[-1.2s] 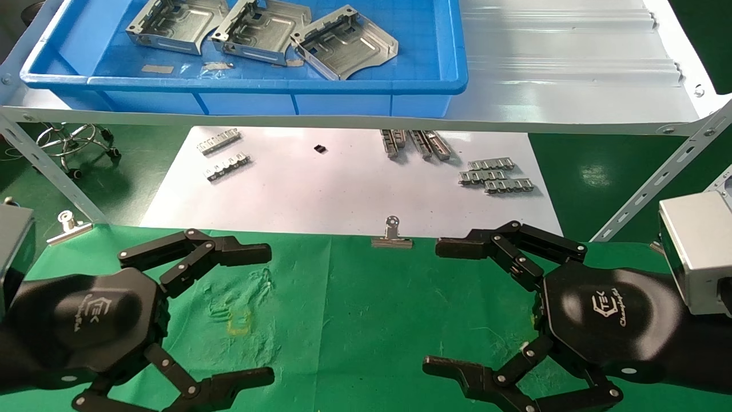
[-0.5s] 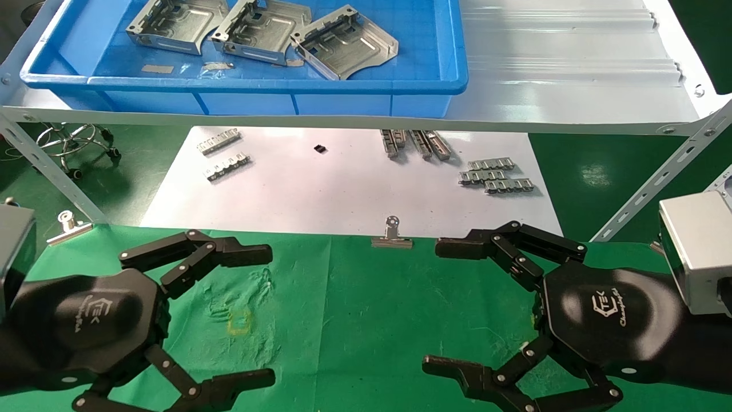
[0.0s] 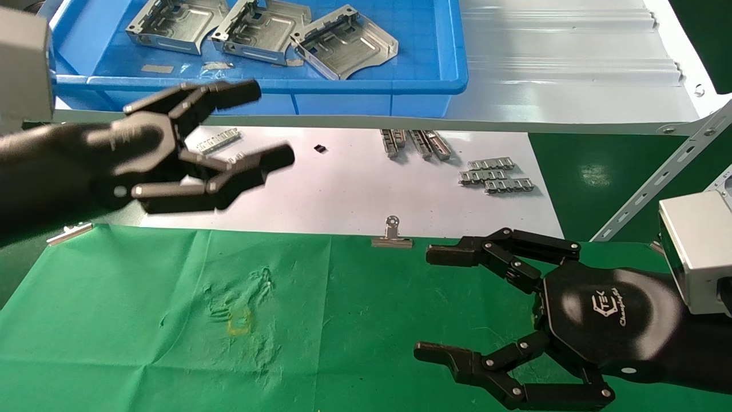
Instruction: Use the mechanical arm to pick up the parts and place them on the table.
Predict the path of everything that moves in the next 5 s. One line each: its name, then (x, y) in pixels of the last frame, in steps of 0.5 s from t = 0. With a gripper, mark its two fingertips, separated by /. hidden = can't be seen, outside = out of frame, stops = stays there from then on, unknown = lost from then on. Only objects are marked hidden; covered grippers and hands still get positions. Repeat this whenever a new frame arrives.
stamped metal bracket: (261, 30) (261, 30) (264, 30) (265, 30) (258, 25) (250, 19) (236, 7) (240, 36) (247, 156) (236, 301) (229, 342)
stamped metal bracket: (177, 22) (177, 22) (177, 22) (177, 22) (174, 22) (170, 22) (162, 20) stops
stamped metal bracket: (345, 42) (345, 42) (345, 42) (345, 42) (340, 42) (335, 41) (327, 41) stops
blue plastic bin: (256, 48) (256, 48) (256, 48) (256, 48) (249, 48) (243, 48) (232, 47) stops
robot's left gripper: (276, 168)/(250, 112) (270, 47)/(231, 20) (252, 32)/(211, 12) (250, 32)/(211, 12) (248, 33)/(217, 17) (231, 20)/(217, 13) outside outside (236, 125)/(234, 116) (240, 283)/(241, 274) (234, 317)/(235, 310)
robot's right gripper: (389, 361)/(397, 262) (379, 336)/(385, 280) (377, 314)/(379, 298) stops

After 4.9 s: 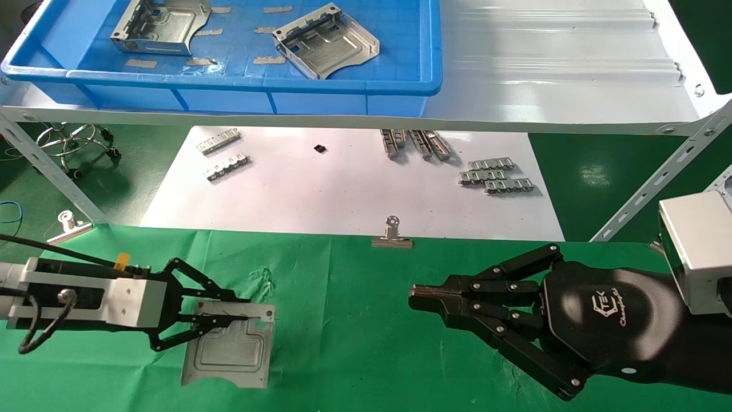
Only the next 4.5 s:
robot's left gripper: (235, 318)/(237, 310) (234, 314)/(235, 307) (236, 310)/(237, 297) (242, 310)/(243, 277) (252, 315)/(250, 260) (255, 323)/(252, 254) (253, 345)/(251, 262) (245, 391)/(250, 286) stops
robot's right gripper: (377, 309)/(378, 303) (377, 309)/(378, 303) (377, 309)/(378, 303) (377, 309)/(378, 303) (377, 318)/(380, 294) (382, 344)/(389, 274) (391, 365)/(399, 260) (394, 370)/(403, 257) stops

